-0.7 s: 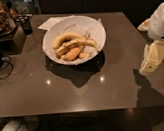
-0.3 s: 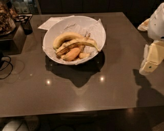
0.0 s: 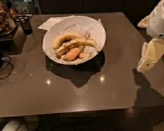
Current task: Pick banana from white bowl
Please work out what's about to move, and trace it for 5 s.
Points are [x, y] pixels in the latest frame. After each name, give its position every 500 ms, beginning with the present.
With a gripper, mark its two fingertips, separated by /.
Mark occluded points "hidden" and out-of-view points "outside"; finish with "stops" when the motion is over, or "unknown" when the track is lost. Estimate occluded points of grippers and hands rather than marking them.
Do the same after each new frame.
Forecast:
robot gripper: [140, 71]/[138, 25] [128, 62]/[126, 17] [124, 59]/[122, 14] [120, 56]/[117, 12] [107, 50]/[101, 8] [100, 46]/[94, 6] [92, 40]/[88, 8] [84, 37]/[81, 14] [79, 40]/[78, 17] [79, 43]/[78, 24] [79, 48]/[80, 30]

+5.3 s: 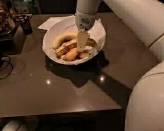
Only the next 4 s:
brown-spotted banana: [77, 44] [76, 44] [76, 44] [76, 44] [75, 42] [74, 39] [74, 38] [74, 37] [76, 36]
robot gripper: [80, 51]/[81, 34] [81, 54]/[82, 37] [80, 52]/[81, 39] [80, 49]/[81, 40] [80, 47]/[81, 39] [80, 44]/[82, 36] [80, 43]/[82, 35] [81, 43]/[83, 34] [82, 43]/[85, 33]

